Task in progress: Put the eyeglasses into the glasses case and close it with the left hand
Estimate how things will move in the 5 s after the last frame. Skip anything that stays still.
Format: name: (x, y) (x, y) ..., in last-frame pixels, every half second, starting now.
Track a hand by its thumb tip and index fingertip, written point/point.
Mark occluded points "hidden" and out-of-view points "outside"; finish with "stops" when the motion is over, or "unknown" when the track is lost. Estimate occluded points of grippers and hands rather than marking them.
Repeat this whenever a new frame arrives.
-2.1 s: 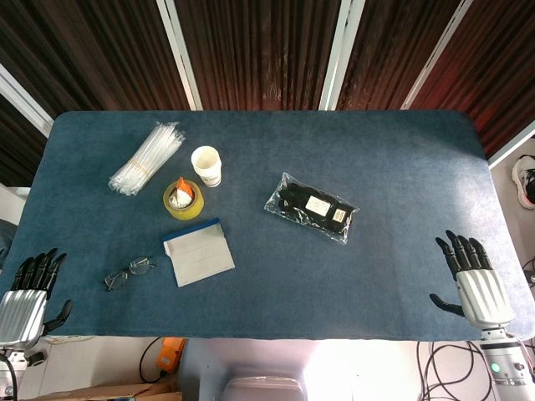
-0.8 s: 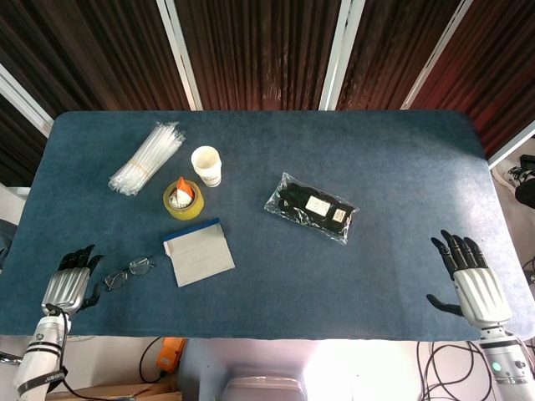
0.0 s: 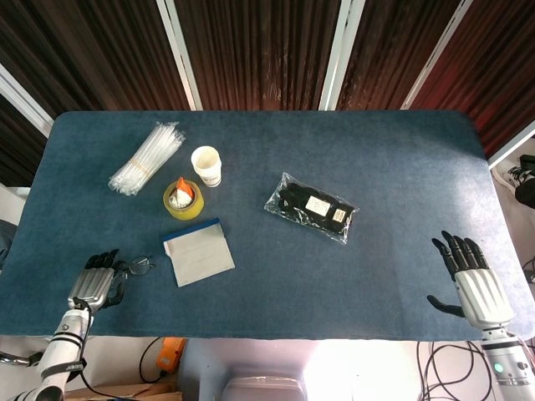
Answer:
thin-framed eyeglasses: (130, 272) (138, 290) (139, 293) (140, 294) (141, 296) (150, 276) (187, 262) (203, 249) (194, 246) (191, 238) (194, 239)
left hand: (122, 282)/(127, 269) (132, 301)/(136, 287) (135, 292)/(137, 282) (138, 291)/(140, 282) (142, 290)/(144, 283) (154, 273)/(154, 266) (186, 261)/(186, 255) (201, 248)/(201, 242) (194, 245)/(194, 239) (189, 239)/(189, 233) (196, 254)/(200, 240)
right hand: (427, 296)/(432, 239) (428, 297)/(432, 240) (428, 297)/(432, 240) (428, 297)/(433, 240) (429, 297)/(434, 240) (430, 297)/(435, 239) (431, 297)/(438, 239) stops

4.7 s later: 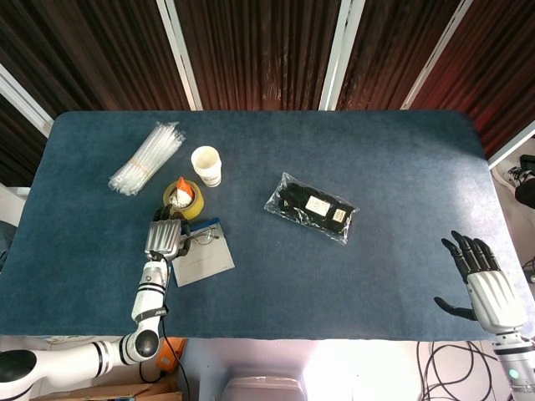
thin-framed eyeglasses: (194, 239) (195, 240) (195, 240) (195, 240) (195, 240) (193, 239) (193, 236) (193, 233) (200, 238) (205, 242) (206, 242)
blue folding glasses case: (199, 252) (199, 252) (199, 252) (199, 252) (199, 252) (197, 251) (196, 245) (195, 236) (201, 239) (205, 241) (207, 241)
left hand: (189, 239)/(189, 233) (201, 265)/(207, 244) (203, 281)/(211, 253) (199, 285)/(208, 258) (199, 285)/(206, 259) (198, 281)/(204, 258) (194, 270)/(198, 255) (190, 257)/(192, 249) (192, 256)/(192, 250) (193, 254)/(193, 248) (194, 245)/(194, 239)

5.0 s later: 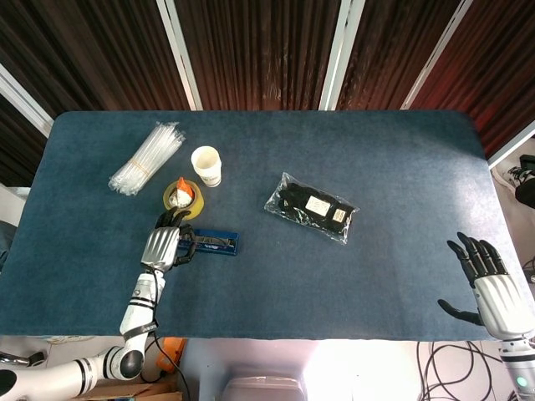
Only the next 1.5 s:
left hand: (194, 245)/(194, 239) (196, 240)/(196, 233) (196, 235)/(191, 210) (136, 264)/(138, 226)

